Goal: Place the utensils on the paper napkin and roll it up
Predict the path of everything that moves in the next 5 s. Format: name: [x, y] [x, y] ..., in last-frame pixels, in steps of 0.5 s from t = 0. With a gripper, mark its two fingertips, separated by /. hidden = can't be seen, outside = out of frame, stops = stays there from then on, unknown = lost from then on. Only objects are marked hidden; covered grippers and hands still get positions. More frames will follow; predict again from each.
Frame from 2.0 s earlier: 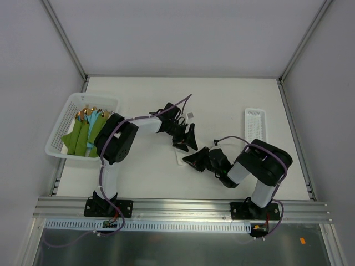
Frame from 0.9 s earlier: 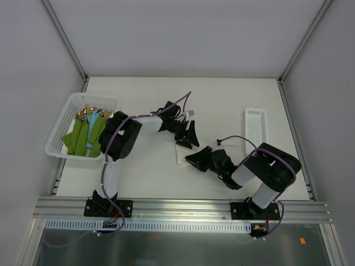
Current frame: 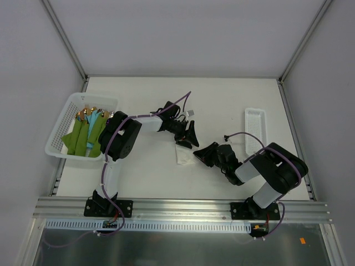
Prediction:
robot's left gripper: [192, 147]/[199, 145] [192, 147]/[198, 145] [192, 147]/[198, 145] [192, 147]/[198, 145] [192, 147]/[198, 145] [192, 147]/[198, 144] [168, 123]/[172, 122] [184, 146]/[186, 146] [180, 158]/[182, 158] [184, 141]/[185, 140] [185, 148]/[186, 148]

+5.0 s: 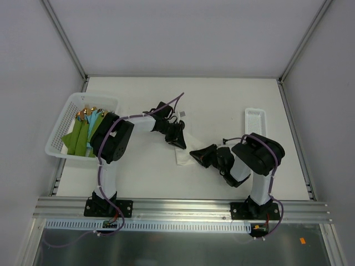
robot's right gripper: [191, 151]/[191, 152] [191, 151]/[191, 152] [191, 151]/[191, 152] [190, 151]/[191, 152] [192, 135]/[198, 140] [198, 146]/[211, 153] [189, 138]/[199, 145] [184, 144]/[192, 149] [189, 148]/[196, 151] [192, 148]/[192, 148] [183, 146]/[183, 146]

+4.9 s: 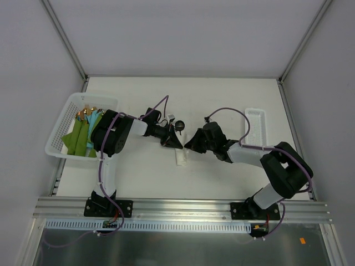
white paper napkin: [182, 149] [180, 149] [180, 149] [180, 149] [180, 149] [180, 149] [180, 149] [180, 149] [178, 148] [176, 148] [174, 147]
robot's right gripper: [185, 146]/[185, 146] [180, 147]/[180, 147] [181, 148]/[181, 148] [182, 149]/[182, 149] [183, 150]/[183, 150] [183, 150]/[183, 150] [183, 150]/[183, 150] [182, 150]/[182, 150] [177, 146]/[177, 146] [174, 146]/[174, 146] [171, 144]/[172, 146]

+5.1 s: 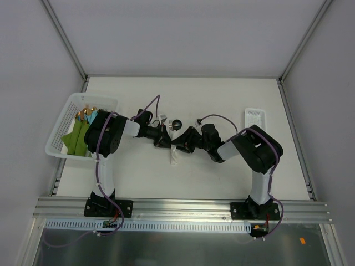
robot's left gripper: [176, 147]/[176, 147] [176, 147]/[176, 147] [175, 147]/[175, 146] [174, 146]/[174, 146] [172, 146]/[173, 145] [170, 145]/[171, 144] [168, 154]/[169, 153] [167, 155]/[168, 155] [167, 156]/[167, 155] [169, 137]/[170, 137] [171, 138]/[172, 138]

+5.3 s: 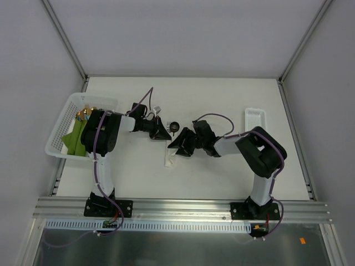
robot's left gripper: [171, 139]/[171, 139] [171, 139]/[171, 139] [171, 139]/[171, 139] [171, 139]/[171, 139] [170, 138]/[170, 138] [159, 123]/[160, 123] [168, 128]/[169, 128] [170, 139]/[171, 139] [166, 142]/[166, 142] stops
robot's right gripper: [169, 147]/[174, 152] [170, 149]/[173, 151] [171, 151]/[171, 151] [168, 152]/[168, 152] [164, 151]/[165, 152] [158, 147]/[164, 152] [156, 146]/[164, 152] [156, 146]/[164, 152] [156, 146]/[164, 152] [160, 148]/[169, 153] [165, 147]/[173, 151]

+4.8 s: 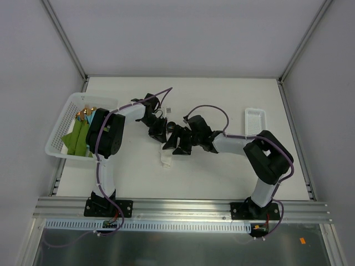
robot's left gripper: [166, 144]/[166, 144] [166, 144]/[166, 144] [165, 143]/[165, 143] [164, 140]/[165, 140] [172, 139]/[173, 139] [168, 149]/[169, 149] [158, 149]/[158, 149] [153, 125]/[154, 125] [168, 144]/[169, 144] [156, 157]/[157, 157] [152, 139]/[153, 139]
robot's right gripper: [164, 148]/[173, 153] [164, 144]/[168, 147] [163, 149]/[167, 151] [160, 148]/[166, 152] stops

